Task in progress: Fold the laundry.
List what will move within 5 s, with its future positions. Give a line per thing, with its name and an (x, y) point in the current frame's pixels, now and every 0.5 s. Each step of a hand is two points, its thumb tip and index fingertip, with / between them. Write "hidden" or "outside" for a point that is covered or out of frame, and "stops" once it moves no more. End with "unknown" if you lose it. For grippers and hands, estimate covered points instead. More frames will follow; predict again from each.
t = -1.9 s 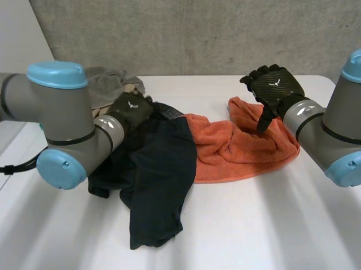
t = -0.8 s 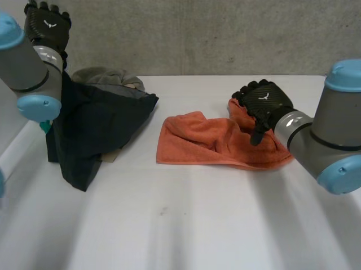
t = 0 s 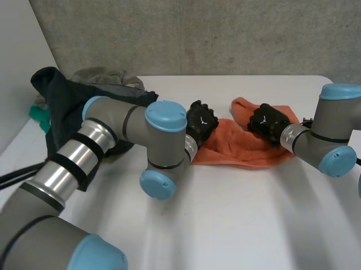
orange towel: (232, 140) (257, 125) (254, 128) (240, 141) (219, 161) (221, 165) (225, 140) (226, 132) (227, 129) (228, 127) (230, 148)
left gloved robot hand: (206, 136)/(217, 121) (173, 84)/(196, 40) (179, 126)/(191, 101) (167, 145)/(178, 117) (143, 149)/(161, 103) (149, 196)/(168, 151) (158, 114)/(170, 94) (152, 98)/(161, 83) (143, 107)/(152, 93) (134, 116)/(142, 102) (124, 167)/(138, 152)
right gloved robot hand: (265, 141)/(250, 128) (298, 98)/(287, 78) (280, 87)/(268, 60) (272, 101)/(253, 68) (271, 132)/(240, 91) (273, 146)/(250, 129) (290, 99)/(279, 87) (296, 113)/(288, 95) (298, 145)/(290, 122) (301, 178)/(292, 148) (332, 181)/(323, 163)

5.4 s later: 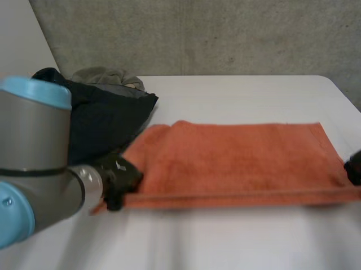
orange towel: (231, 166) (234, 59) (240, 109) (244, 162) (244, 177) (242, 172) (241, 172) (240, 172) (243, 144) (248, 110) (217, 27)
black garment: (86, 119) (86, 119) (86, 119) (86, 119) (86, 119) (78, 119) (65, 119) (52, 119) (49, 119) stops
grey garment: (100, 90) (100, 90) (100, 90) (100, 90) (100, 90) (99, 89) (97, 86) (95, 84) hidden hidden (95, 83)
tan garment: (113, 125) (113, 125) (113, 125) (113, 125) (113, 125) (106, 125) (94, 126) (82, 126) stops
left gloved robot hand: (116, 208)/(135, 191) outside (139, 145)/(153, 125) (132, 185)/(150, 164) (134, 186)/(156, 151) (129, 162)/(153, 121) (113, 151)/(137, 115) (97, 139)/(122, 108) (106, 110)/(122, 86) (121, 76)/(127, 59) (99, 30)/(102, 14)
right gloved robot hand: (358, 184)/(348, 174) outside (360, 143)/(355, 135) outside (359, 145)/(348, 140) (357, 148)/(344, 141) (353, 152)/(338, 141) (350, 157)/(332, 142) (354, 117)/(341, 103) (360, 67)/(353, 53) (344, 47)/(340, 31)

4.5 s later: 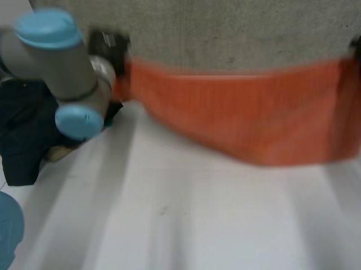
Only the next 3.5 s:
orange towel: (248, 110) (217, 27) (212, 130) (214, 150) (216, 169) (218, 174) (219, 168) (220, 163)
left gloved robot hand: (121, 76)/(127, 59) (99, 30)/(102, 14) (112, 150)/(122, 130) (100, 159)/(114, 140) (88, 167)/(106, 149) (85, 171)/(105, 151) (87, 171)/(110, 149) (90, 171)/(114, 146)
right gloved robot hand: (360, 67)/(353, 53) (344, 47)/(340, 31) (312, 156)/(304, 147) (332, 164)/(324, 156) (351, 172)/(343, 164) (359, 175)/(351, 168) stops

